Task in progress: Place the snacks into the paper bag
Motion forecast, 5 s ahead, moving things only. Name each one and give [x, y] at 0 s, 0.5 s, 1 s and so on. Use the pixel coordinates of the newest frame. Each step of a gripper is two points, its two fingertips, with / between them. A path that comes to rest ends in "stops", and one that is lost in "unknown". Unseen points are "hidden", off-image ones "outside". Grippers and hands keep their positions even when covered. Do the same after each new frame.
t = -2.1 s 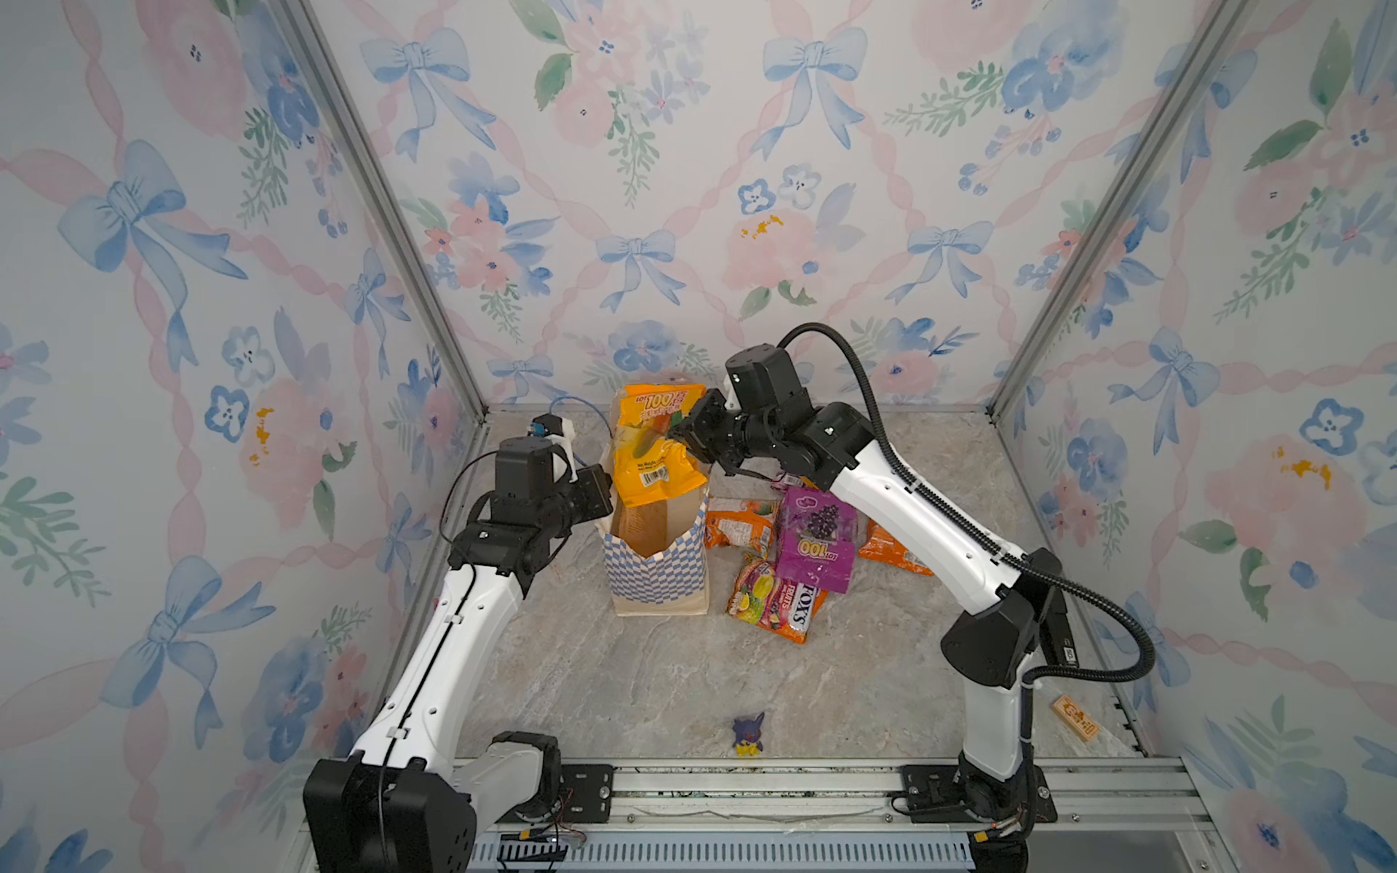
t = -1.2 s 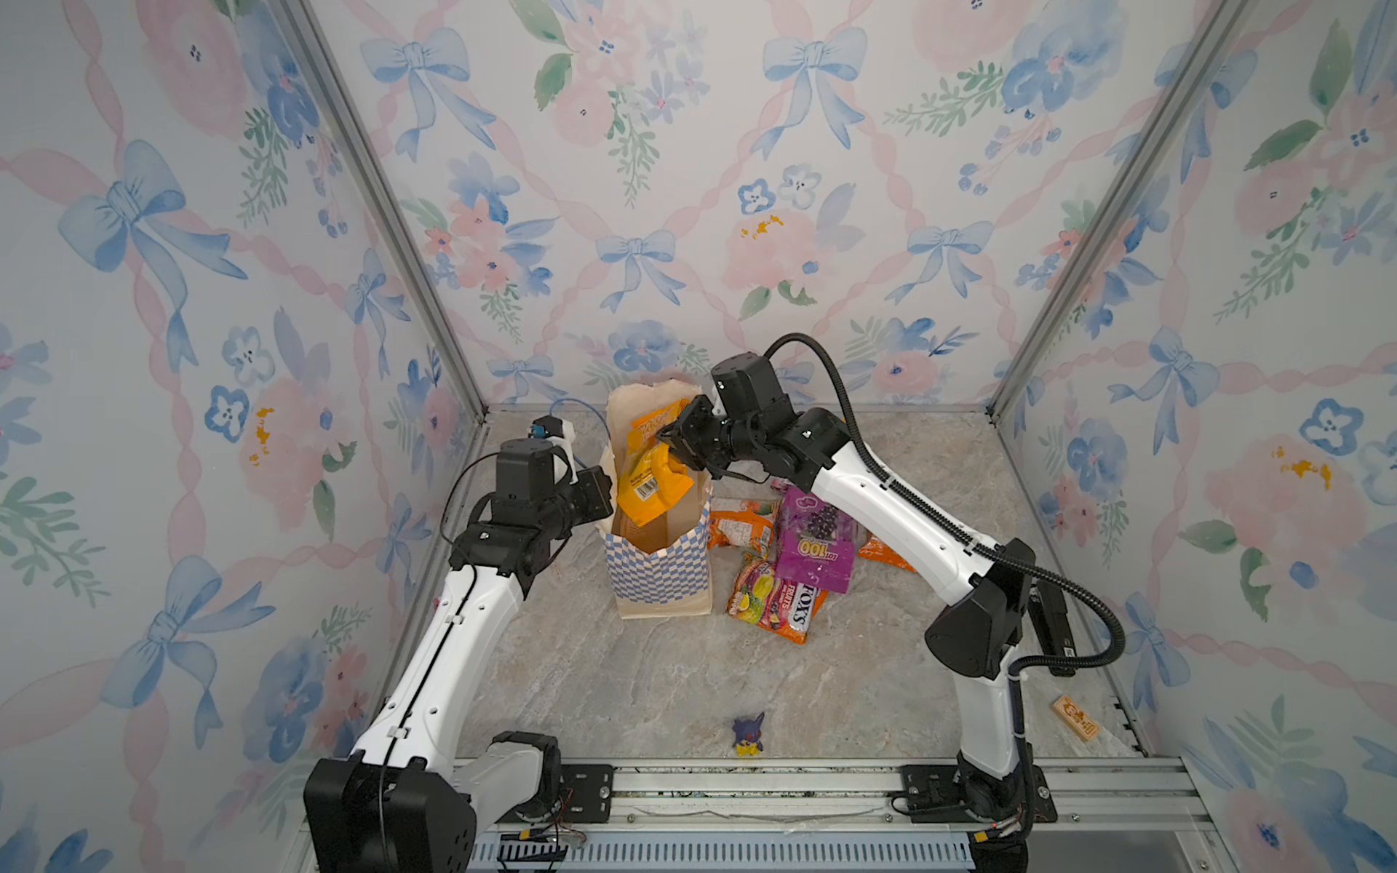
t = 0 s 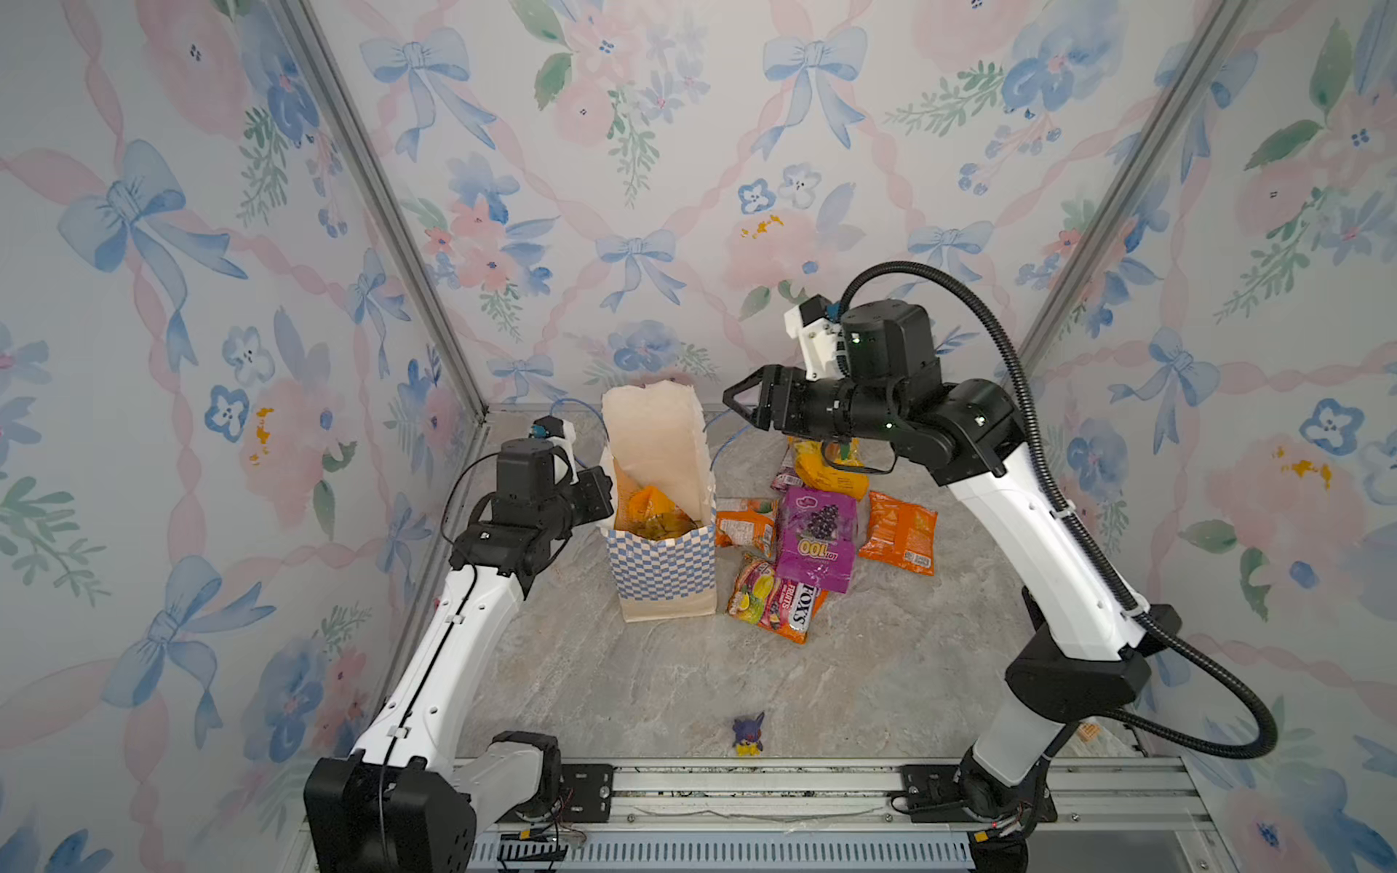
robot's right gripper: [727, 395]/[761, 404] [853, 381]/[902, 400] [828, 420]/[884, 430] [789, 441]/[841, 444] [762, 498]/[802, 477] [756, 544]/[773, 499] [745, 541]/[757, 492] [739, 552]/[749, 506] [738, 552]/[745, 508] [739, 536]/[744, 512] [743, 506]/[745, 502]

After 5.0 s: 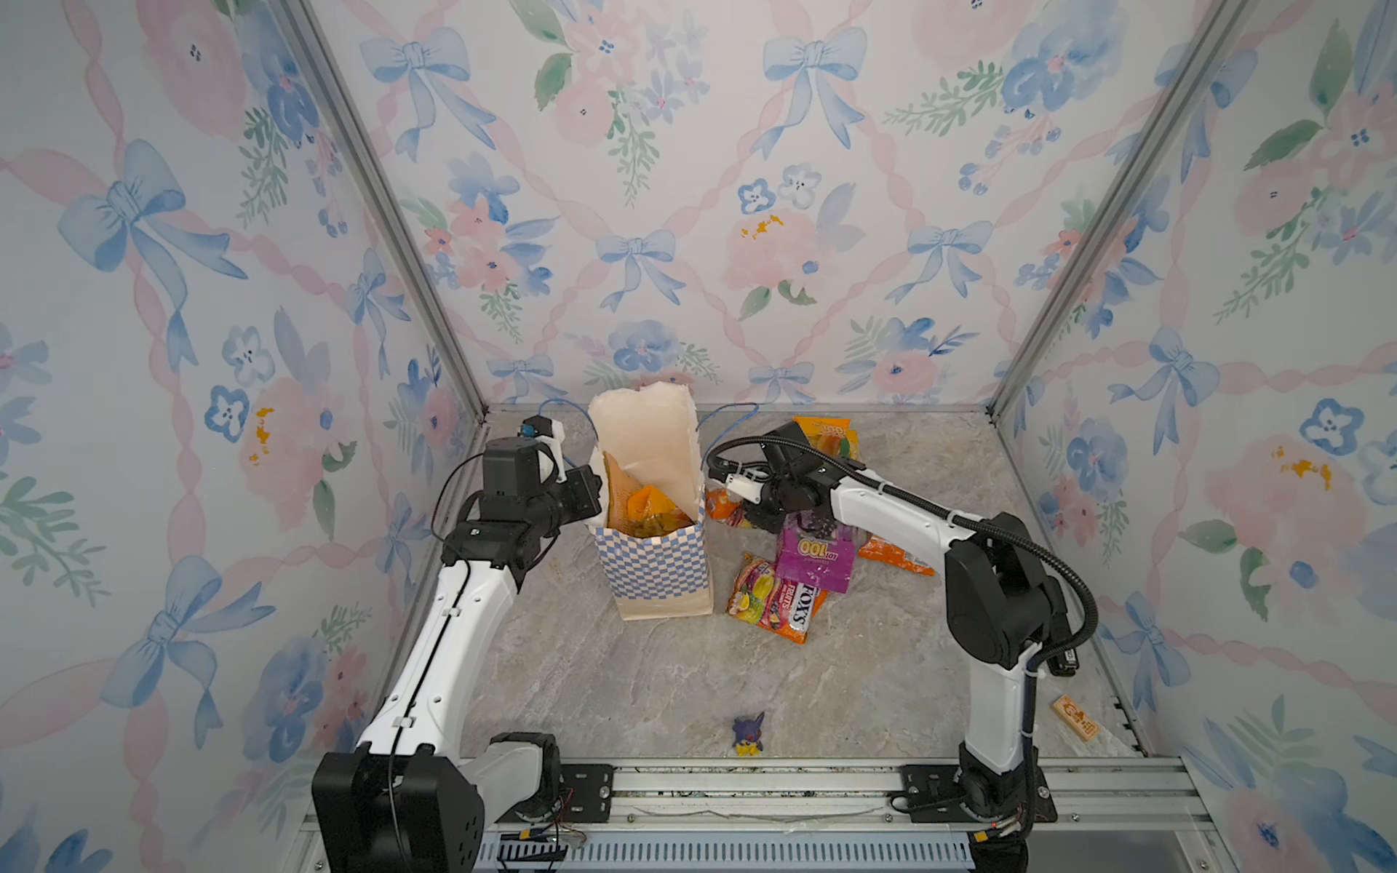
checkered paper bag: [653, 502] [656, 502] [662, 501] [670, 498] [681, 498] stops
yellow-orange snack pouch: [648, 515] [651, 516] [657, 517] [667, 517] [678, 517] stops
orange Fox's candy packet: [738, 509] [761, 474] [787, 440] [808, 407] [805, 363] [754, 350] [727, 380] [725, 409] [714, 431] [697, 467] [690, 491]
robot's left gripper: [600, 481]/[600, 481] [601, 481]/[601, 481] [617, 477]/[617, 477] [635, 473]/[635, 473] [654, 471]/[654, 471] [664, 468]/[664, 468] [661, 465]/[661, 465] stops
robot's right gripper: [743, 506]/[745, 502] [760, 488]/[761, 487] [802, 438]/[803, 437] [823, 413]/[825, 412] [826, 367]/[827, 366] [761, 348]/[762, 347] [730, 367]/[732, 367] [736, 409]/[738, 408] [724, 427]/[725, 426] [705, 465]/[707, 464] [694, 486]/[696, 484]

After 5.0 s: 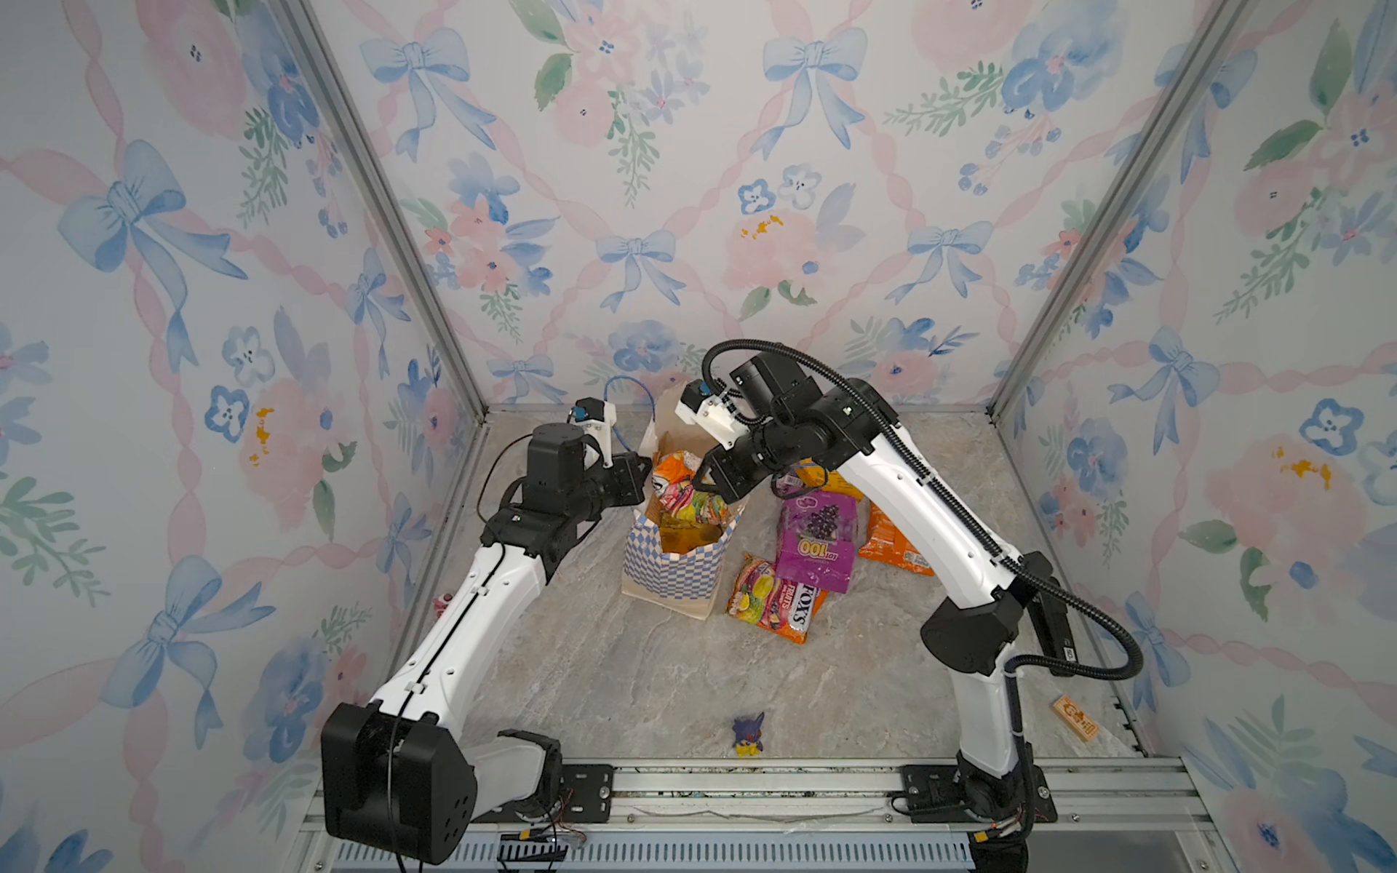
orange Fox's candy packet: [690, 491] [681, 520] hidden hidden hidden hidden hidden hidden hidden hidden hidden
robot's right gripper: [694, 486]/[696, 484] [687, 508]/[692, 504] [678, 519]/[689, 508] [690, 520]/[713, 488] [773, 576]/[799, 529] [801, 625]/[834, 579] [769, 626]/[802, 582] [753, 631]/[784, 587] [749, 637]/[781, 592] [749, 633]/[783, 588] [751, 622]/[782, 585]

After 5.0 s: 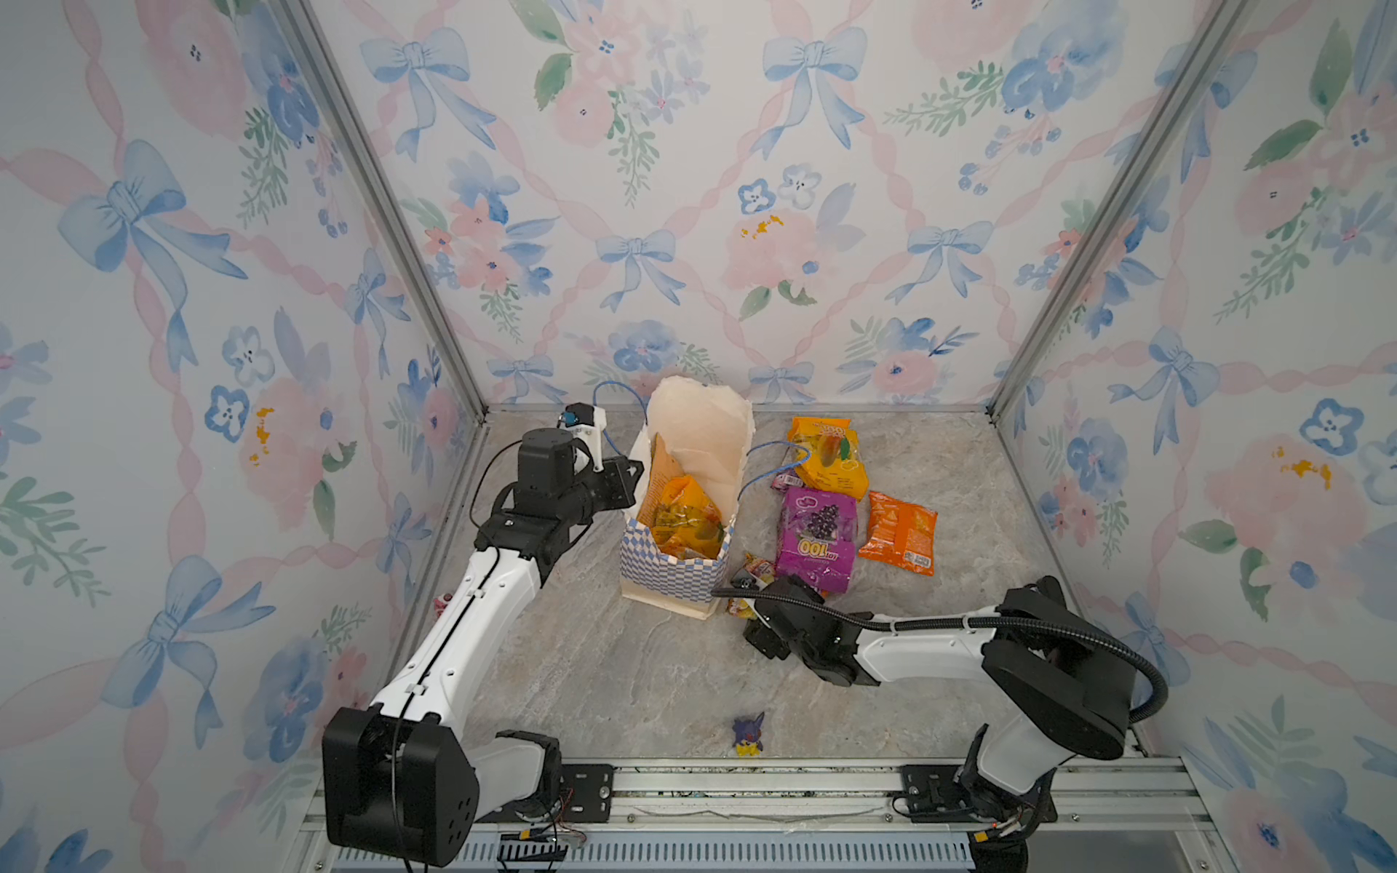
multicolored Fox's candy packet: [771, 594] [771, 592] [777, 586] [790, 573] [811, 540] [839, 478] [834, 409] [757, 371] [691, 393] [689, 416] [689, 431]
robot's right gripper: [751, 622]/[782, 585] [757, 612]/[773, 594] [772, 590]/[774, 588] [781, 573]/[783, 571] [807, 532]/[808, 531] [849, 465]/[851, 464] [856, 410]/[858, 408] [763, 371]/[765, 368] [682, 400]/[684, 397] [690, 417]/[692, 415] [702, 421]/[703, 418]

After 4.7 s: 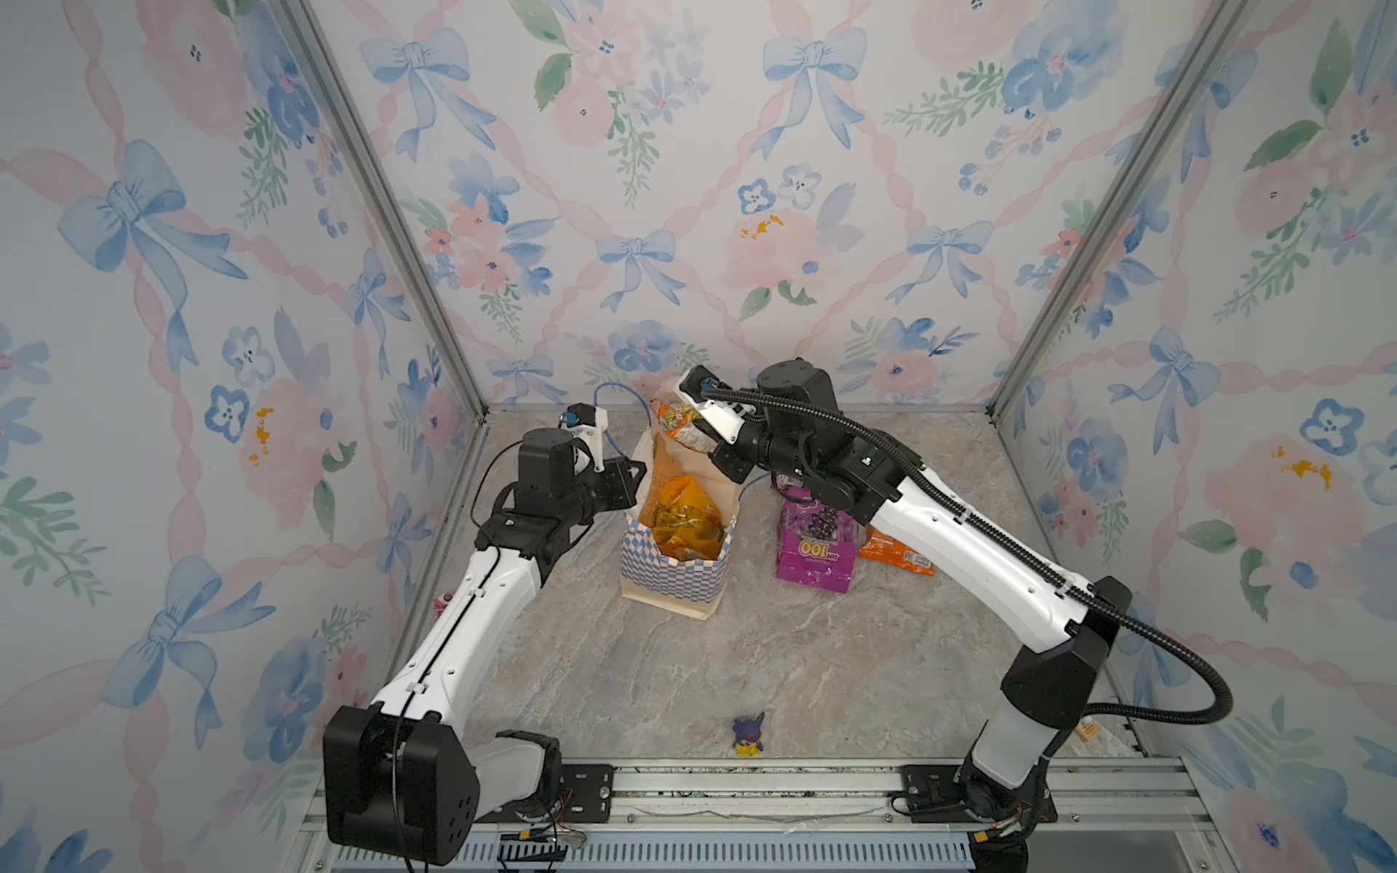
multicolored Fox's candy packet: [688, 426] [690, 434] hidden hidden hidden hidden hidden [718, 498] [722, 489] stops
robot's right gripper: [696, 421]/[698, 419] [700, 429]/[702, 426] [691, 435]/[693, 432] [693, 433]/[695, 431] [688, 435]/[689, 433] [687, 430]/[689, 427] [684, 432]/[687, 428] [685, 432]/[689, 424] [684, 430]/[694, 415] [765, 399]/[815, 363] [877, 412]/[937, 401]

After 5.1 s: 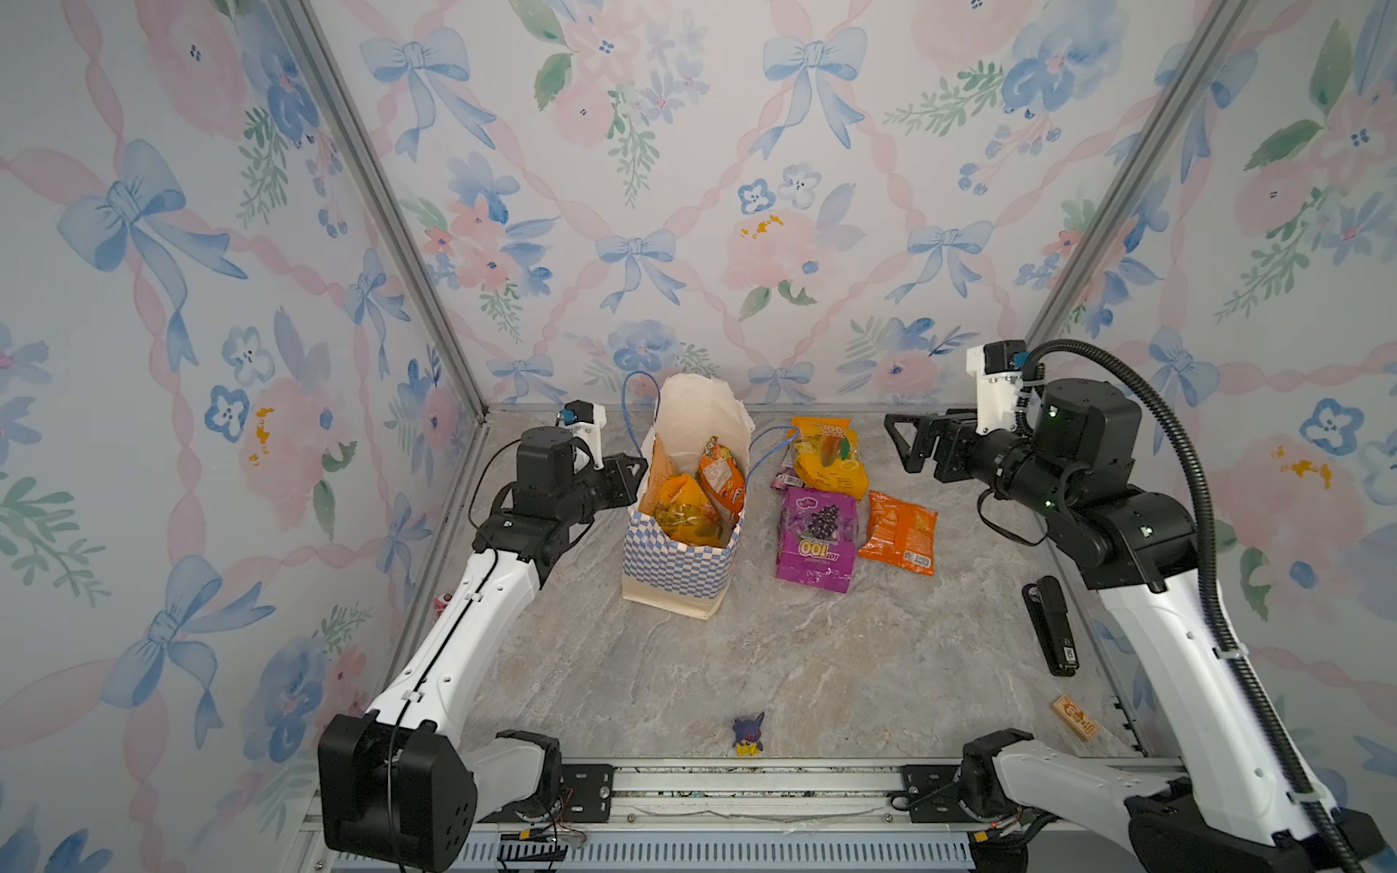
robot's right gripper: [888, 418]/[947, 414] [897, 441]/[947, 447] [893, 443]/[943, 450] [893, 444]/[943, 450] [887, 445]/[937, 453] [873, 447]/[920, 459] stops

